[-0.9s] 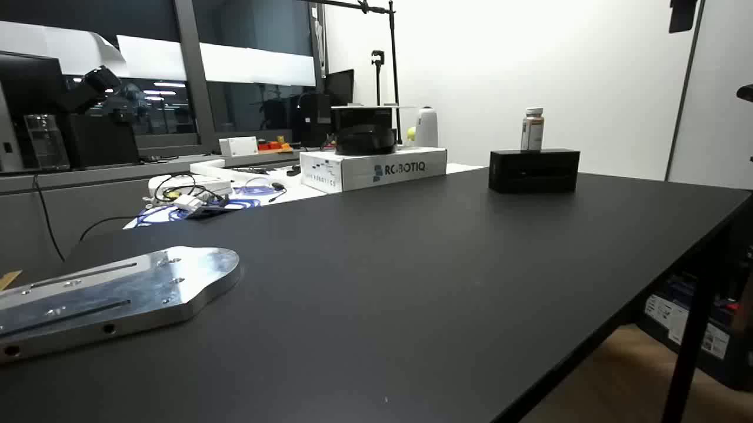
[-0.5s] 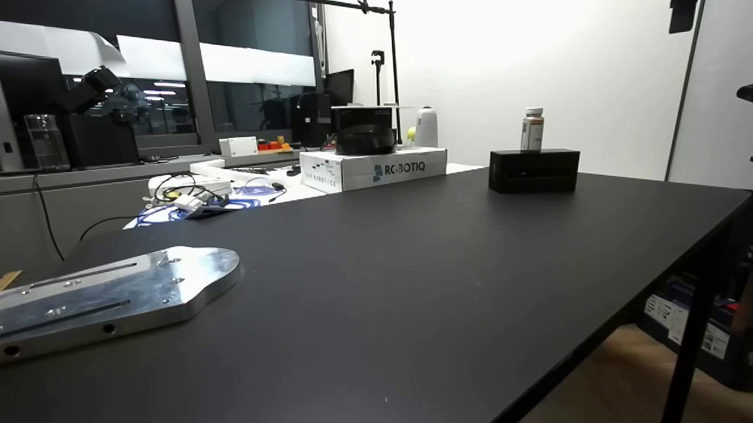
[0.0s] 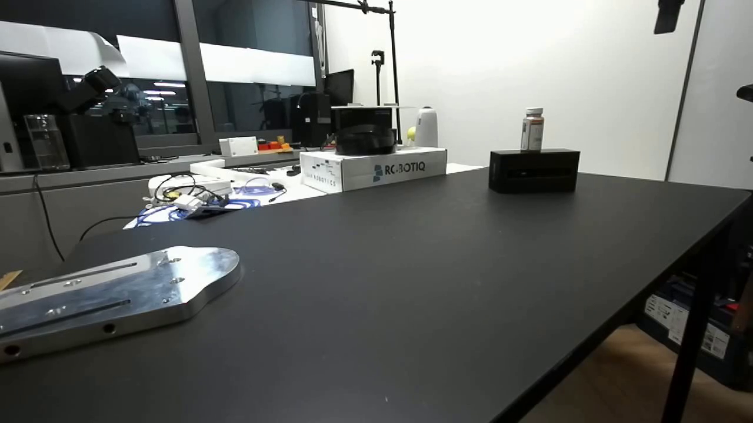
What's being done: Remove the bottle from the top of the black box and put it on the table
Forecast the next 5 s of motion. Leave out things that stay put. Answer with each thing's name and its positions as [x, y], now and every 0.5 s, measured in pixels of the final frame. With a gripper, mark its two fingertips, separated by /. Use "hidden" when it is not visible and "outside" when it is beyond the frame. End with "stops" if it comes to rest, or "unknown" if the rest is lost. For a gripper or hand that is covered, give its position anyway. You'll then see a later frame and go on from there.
white bottle with orange label: [532, 129] [532, 129] [532, 129] [532, 129] [532, 129] [532, 129] [532, 129] [532, 129] [532, 129] [527, 120] [531, 100]
black two-finger gripper: [659, 32]/[668, 31] [577, 12]/[604, 27] [552, 19]/[585, 26] [530, 28]/[568, 25] [520, 52]/[556, 50] [511, 78]/[544, 78] [508, 105]/[540, 105] [508, 117]/[541, 117] [513, 125]/[545, 125] [513, 116]/[537, 111] [519, 95]/[540, 89]

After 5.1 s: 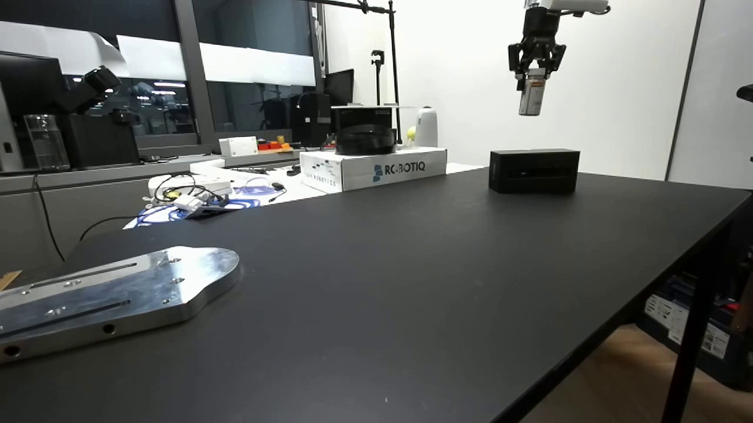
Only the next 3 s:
white bottle with orange label: [533, 93] [556, 73] [558, 72] [543, 87] [535, 113] [535, 139] [533, 155]
black two-finger gripper: [521, 88]/[542, 82] [546, 68]/[567, 61] [547, 67]/[568, 60] [533, 82]/[555, 77] [525, 108]/[546, 105] [525, 135]/[546, 132] [522, 152]/[544, 148]

